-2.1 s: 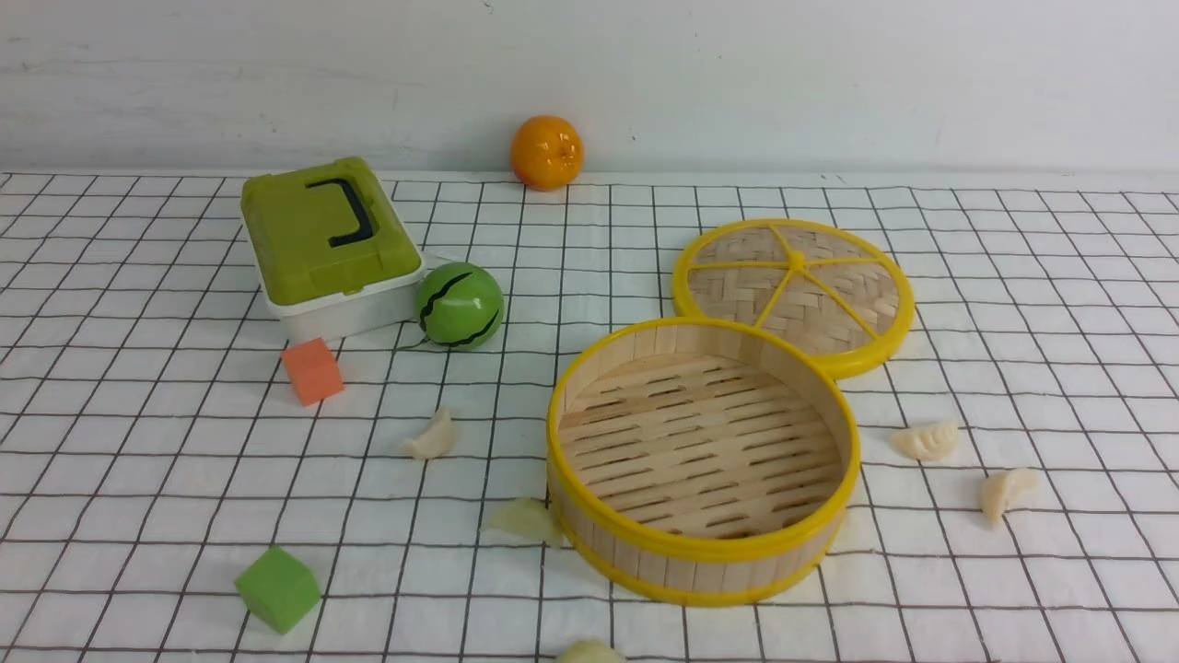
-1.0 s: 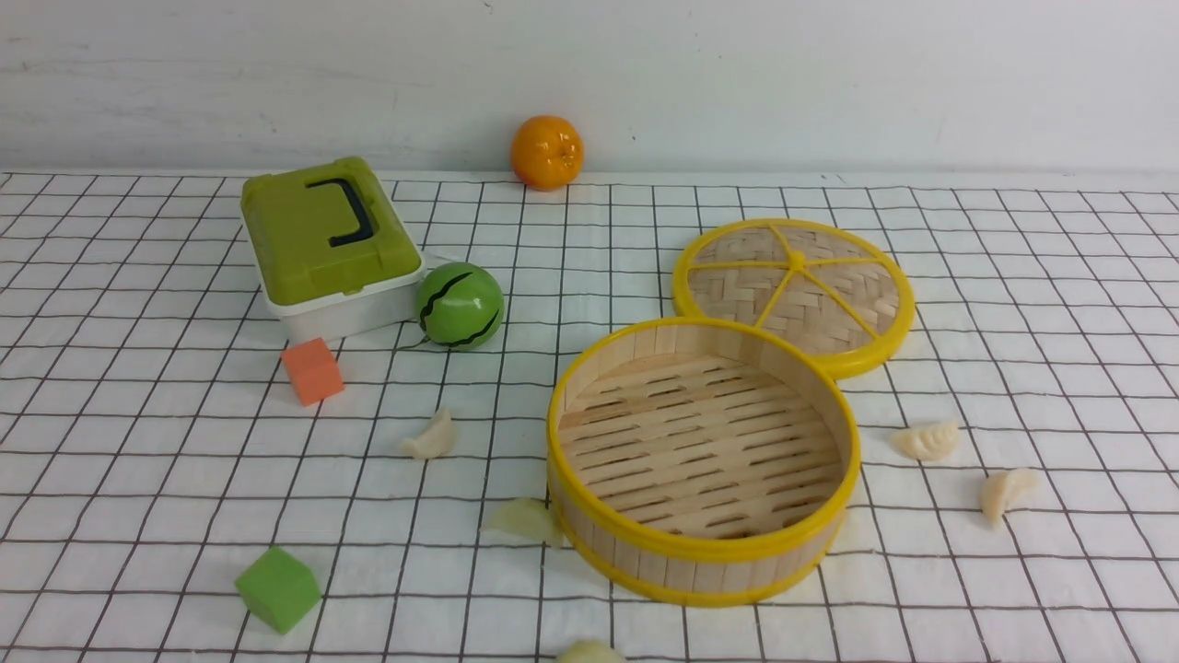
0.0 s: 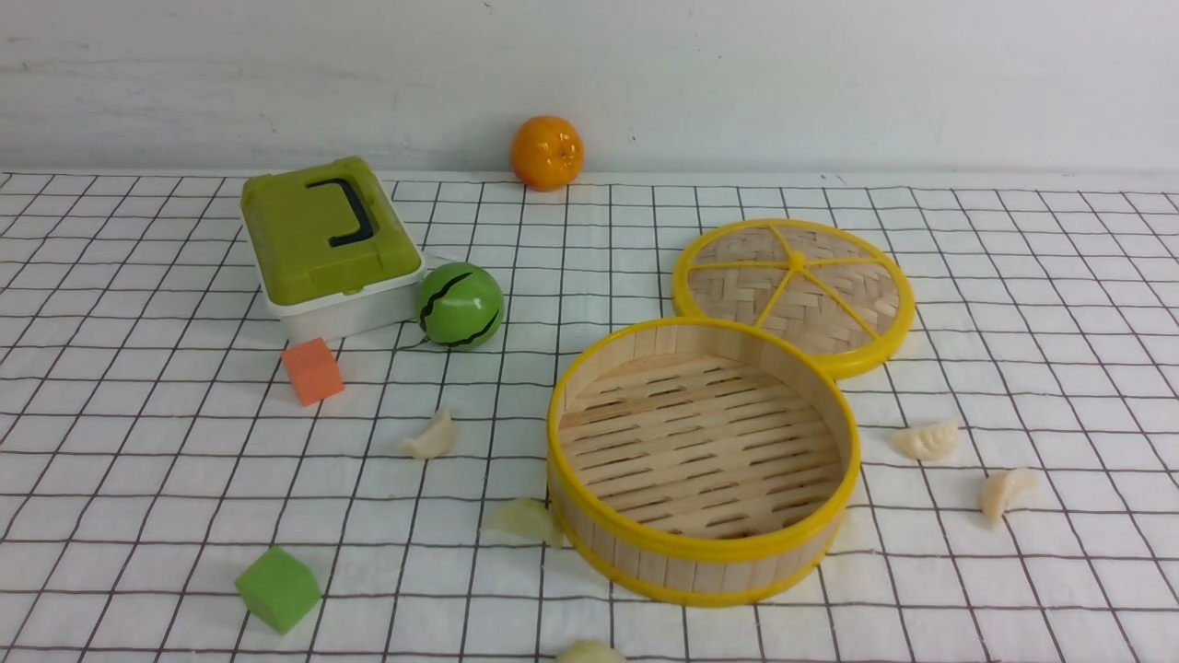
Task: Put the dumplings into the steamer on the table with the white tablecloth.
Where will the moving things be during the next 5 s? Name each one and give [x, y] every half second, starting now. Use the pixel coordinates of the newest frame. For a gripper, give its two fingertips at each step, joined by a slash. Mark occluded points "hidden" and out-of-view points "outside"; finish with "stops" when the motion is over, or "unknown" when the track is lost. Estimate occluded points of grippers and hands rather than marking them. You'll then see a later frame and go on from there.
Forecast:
robot's left gripper: outside outside outside outside outside [52, 601]/[52, 580] [143, 573]/[143, 573] [269, 438]/[269, 438] [335, 380]/[368, 385] [398, 372]/[442, 383] [393, 417]/[460, 429]
robot's right gripper: outside outside outside outside outside outside outside outside [1139, 629]/[1139, 629] [1129, 582]/[1129, 581] [1135, 585]/[1137, 583]

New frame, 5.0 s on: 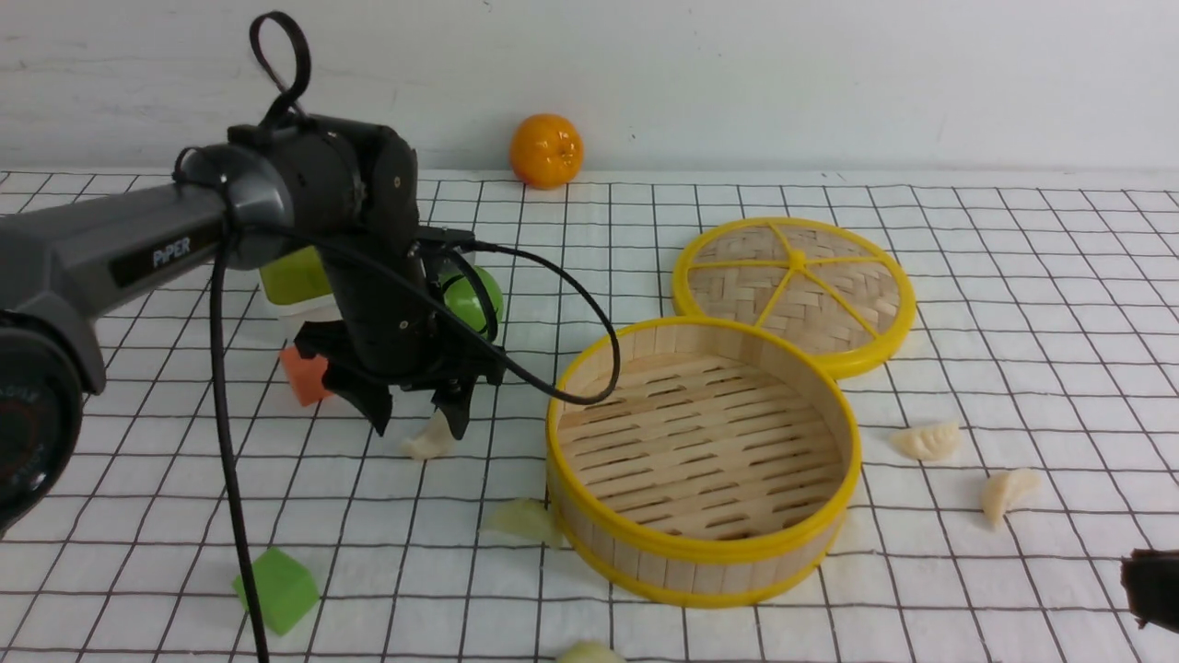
white dumpling: [429, 438] [440, 382] [558, 330] [742, 407] hidden [742, 411] [742, 411] [742, 411] [742, 411] [750, 407] [760, 402]
pale green dumpling: [525, 523] [525, 523] [525, 523] [525, 523] [525, 523] [525, 523] [525, 523] [525, 523] [529, 523] [538, 521] [534, 549]
robot's left gripper: [393, 417]/[460, 429] [403, 448]/[439, 454] [631, 269]/[674, 272] [738, 402]/[777, 412] [721, 411]/[773, 421] [645, 248]/[730, 272] [347, 351]/[431, 367] [376, 496]/[429, 542] [464, 476]/[501, 528] [489, 503]/[519, 548] [472, 579]/[472, 579]
robot's right gripper: [1135, 585]/[1137, 583] [1135, 600]/[1139, 598] [1150, 600]/[1154, 597] outside outside outside outside outside stops

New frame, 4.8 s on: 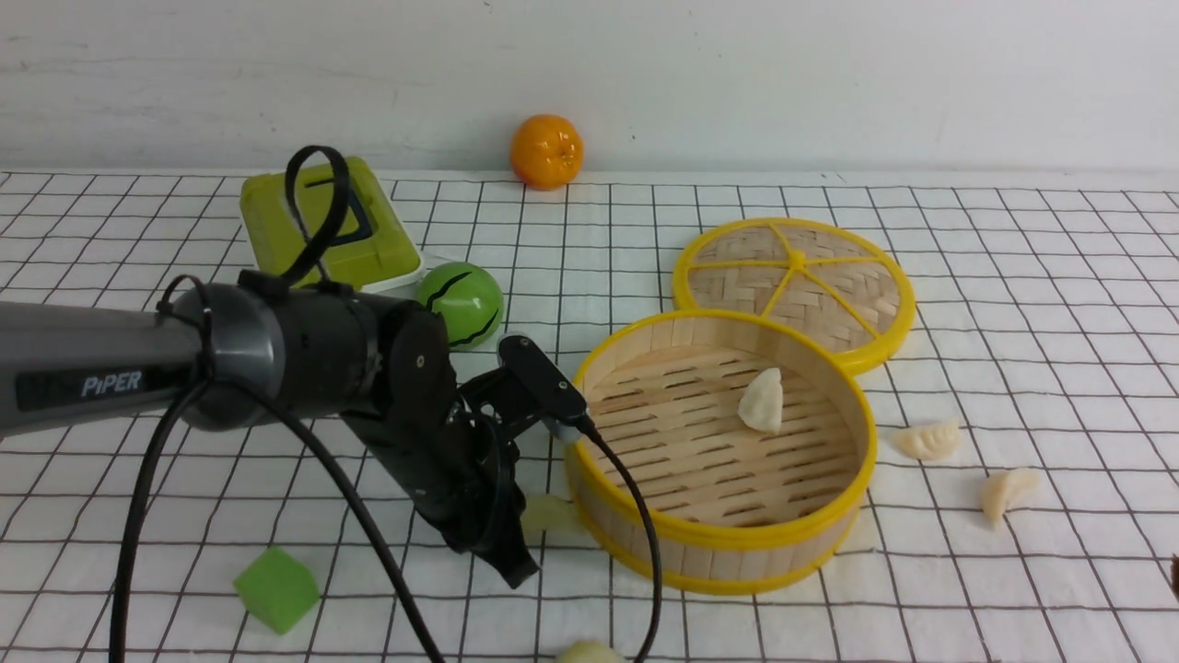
pale green dumpling: [547, 518] [514, 597] [514, 597] [514, 597] [503, 595] [625, 421] [680, 364] [675, 394] [670, 413] [670, 413] hidden
robot's left gripper: [496, 540]/[502, 550] [459, 541]/[459, 541] [471, 539]/[475, 540] [477, 577]/[557, 588] [499, 585]/[533, 589] [655, 305]/[690, 301] [652, 378]/[683, 389] [667, 401]/[699, 409] [632, 353]/[700, 372] [509, 234]/[597, 261] [514, 561]/[582, 615]

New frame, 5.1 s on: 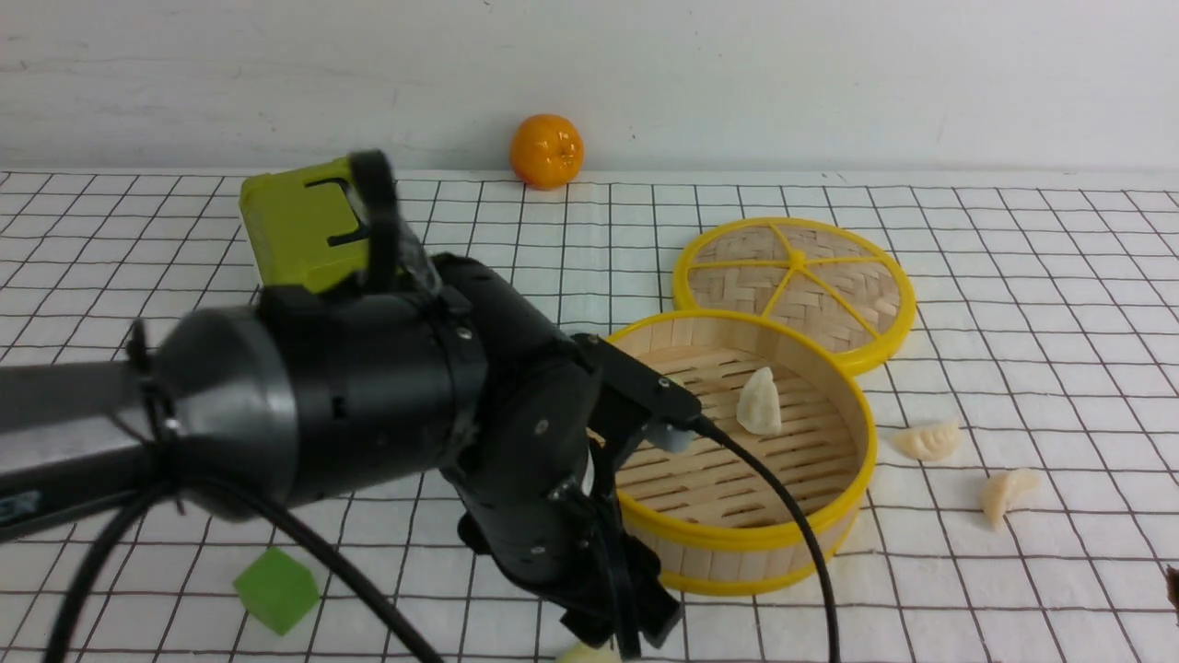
pale green dumpling: [589, 657] hidden [626, 541] [710, 469] [707, 460] [693, 468] stops
cream dumpling: [927, 442] [927, 442] [927, 442] [927, 442] [927, 442] [927, 442] [927, 442] [927, 442] [927, 442] [932, 440] [942, 399]
robot's left gripper: [542, 560]/[606, 613] [544, 645]/outside [569, 610]/[601, 635] [725, 367]/[763, 386] [697, 459]/[728, 478] [647, 451]/[705, 484] [513, 163]/[604, 199] [280, 498]/[372, 548] [254, 638]/outside [260, 616]/[336, 656] [260, 600]/[320, 633]
robot's right gripper: outside outside outside outside outside outside outside [999, 407]/[1045, 401] [924, 410]/[992, 422] [898, 434]/[964, 453] [944, 448]/[969, 452]

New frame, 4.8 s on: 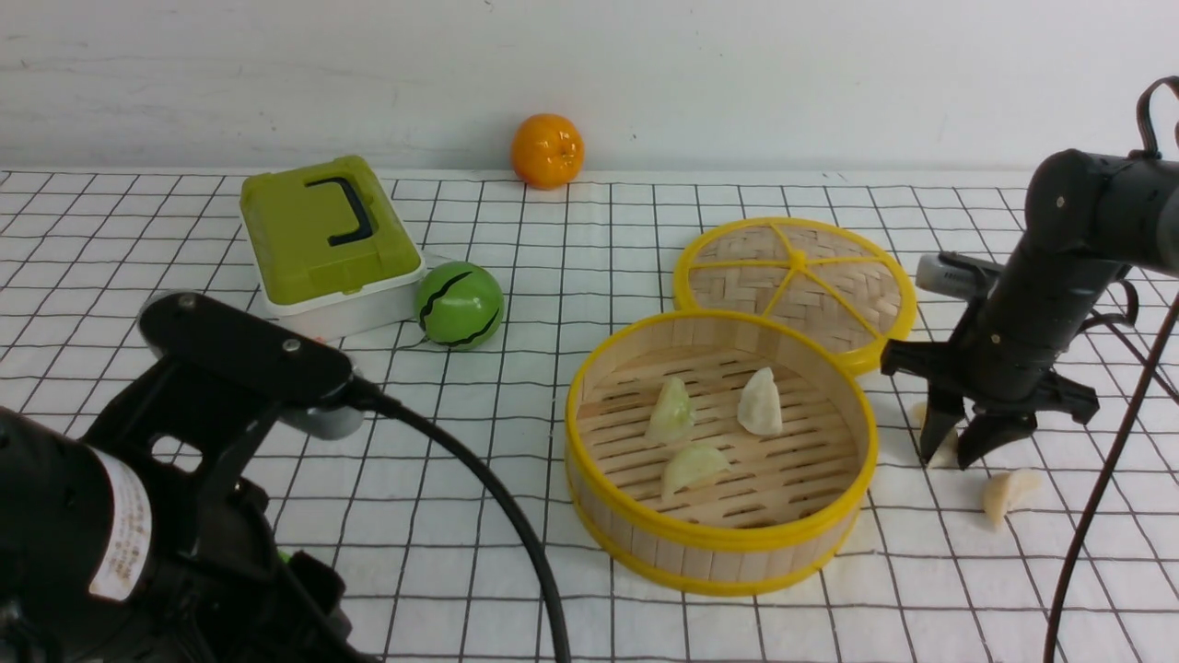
cream dumpling: [940, 436] [947, 343] [845, 403] [759, 455] [750, 466] stops
cream dumpling: [1008, 494] [1008, 494] [1008, 494] [1008, 494] [1008, 494] [1008, 494] [984, 462] [923, 385] [860, 401] [821, 434] [810, 438]
robot's left gripper: [261, 596]/[326, 632] [260, 607]/[311, 635] [283, 591]/[331, 617] [287, 613]/[334, 640] outside outside [295, 661]/outside [305, 658]/outside outside outside outside
robot's right gripper: [922, 448]/[958, 457] [947, 362]/[972, 360] [781, 445]/[804, 438] [762, 471]/[796, 464] [899, 412]/[968, 393] [1017, 465]/[1088, 481] [973, 474]/[1029, 492] [959, 387]/[986, 389] [821, 384]/[847, 379] [784, 420]/[830, 415] [847, 350]/[878, 343]

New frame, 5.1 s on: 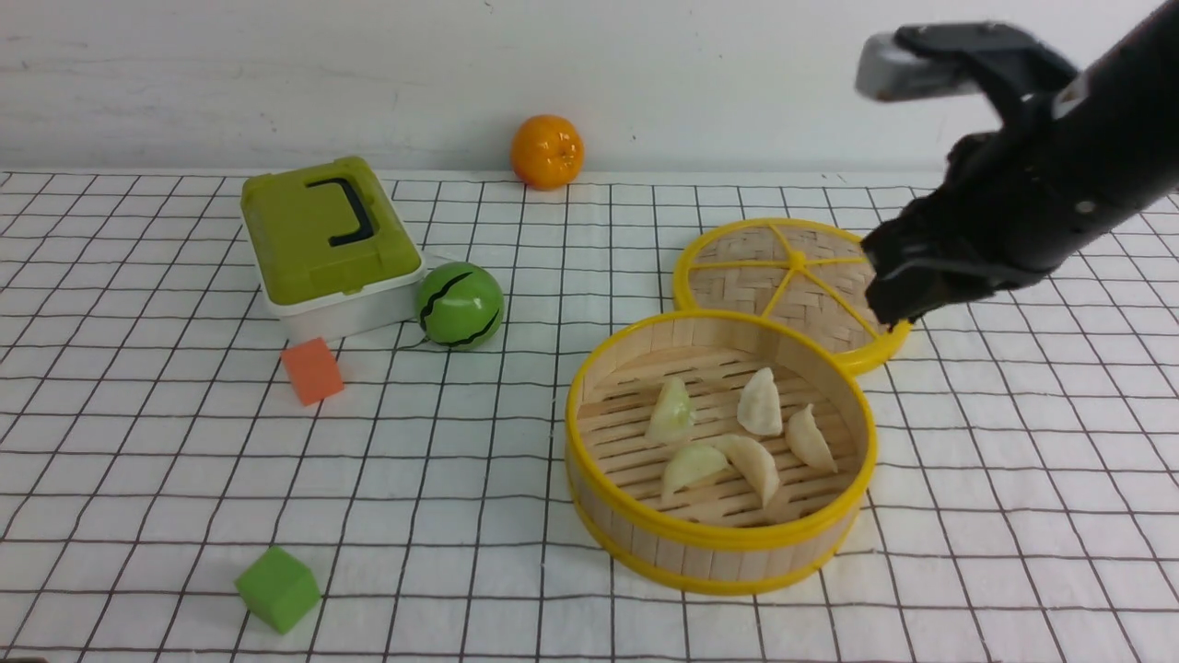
robot's right gripper: [875, 307]/[895, 302] [1026, 275]/[1030, 274] outside outside outside outside outside stops

